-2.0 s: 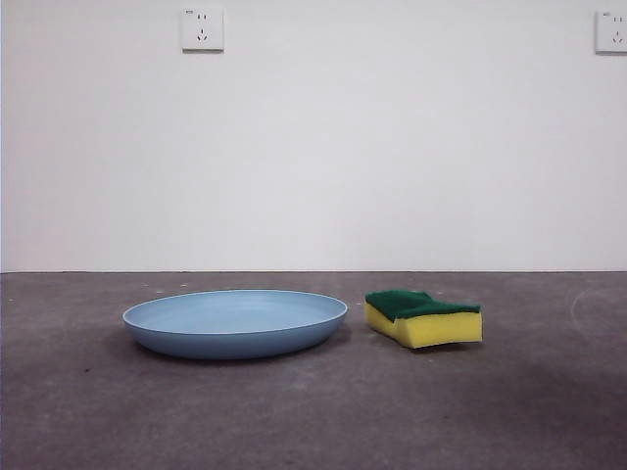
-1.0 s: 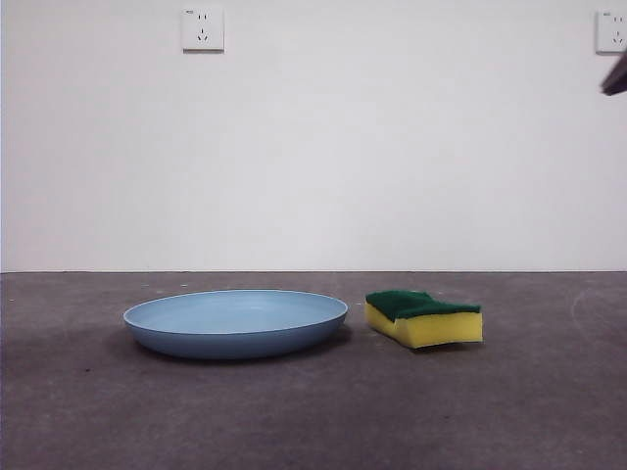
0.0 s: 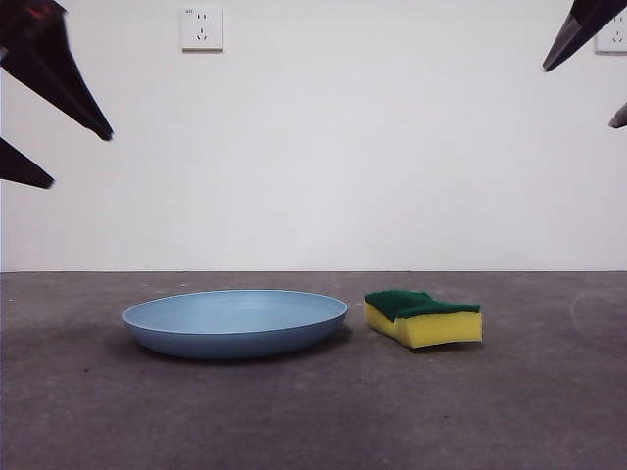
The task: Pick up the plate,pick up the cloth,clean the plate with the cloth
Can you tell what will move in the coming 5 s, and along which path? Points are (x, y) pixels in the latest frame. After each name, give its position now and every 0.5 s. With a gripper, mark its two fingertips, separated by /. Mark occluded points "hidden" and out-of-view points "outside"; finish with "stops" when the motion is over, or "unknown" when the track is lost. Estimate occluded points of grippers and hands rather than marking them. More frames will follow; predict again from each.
blue plate: (235, 324) (235, 324) (235, 324) (235, 324) (230, 322) (199, 222) (167, 138) (147, 131) (215, 228) (296, 242) (319, 239)
yellow and green sponge: (423, 319) (423, 319) (423, 319) (423, 319) (423, 319) (423, 319) (423, 319) (420, 320) (365, 225) (285, 213) (333, 236)
left gripper: (51, 184)/(110, 137) (95, 233)/(148, 206) (111, 306)/(163, 289) (129, 330)/(167, 318) (141, 313)/(152, 312) (113, 201)/(120, 202) (79, 114)/(87, 114) (58, 100)/(66, 101) (124, 190)/(132, 191) (199, 208)/(207, 208) (218, 207)/(226, 207)
right gripper: (545, 69)/(611, 124) (545, 69)/(611, 124) (545, 69)/(611, 124) (545, 69)/(611, 124) (523, 57)/(580, 108) (448, 106)/(492, 131) (403, 233)/(451, 237) (409, 311)/(436, 309) (363, 223)/(375, 222) (286, 212)/(299, 213) (329, 238)/(342, 238)

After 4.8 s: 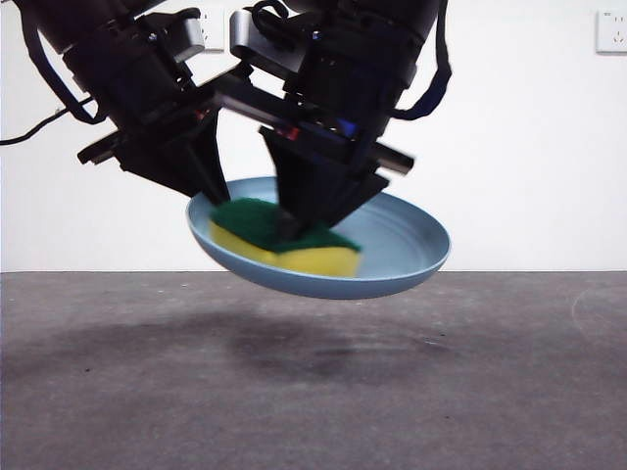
blue plate: (318, 238) (320, 241) (319, 235) (320, 226) (301, 233) (231, 309) (222, 322) stops
yellow and green sponge: (284, 241) (391, 231) (405, 233) (384, 226) (288, 177) (343, 76) (408, 31) (414, 176) (406, 295) (407, 316) (407, 316)
left gripper: (218, 206)/(225, 206) (218, 208)/(226, 209) (218, 204)/(227, 203) (218, 198)/(226, 197) (199, 212)/(207, 212) (146, 288)/(154, 289) (133, 286)/(167, 286) (124, 162)/(173, 150) (106, 77)/(156, 55) (93, 65)/(141, 46) (110, 55)/(115, 52)
right gripper: (282, 238)/(296, 238) (385, 238)/(396, 239) (399, 240)/(410, 241) (379, 232)/(391, 233) (291, 174)/(303, 177) (325, 105)/(338, 109) (429, 34)/(441, 35) (411, 179)/(422, 178) (384, 295)/(430, 291) (383, 262)/(441, 264) (448, 83)/(454, 84)

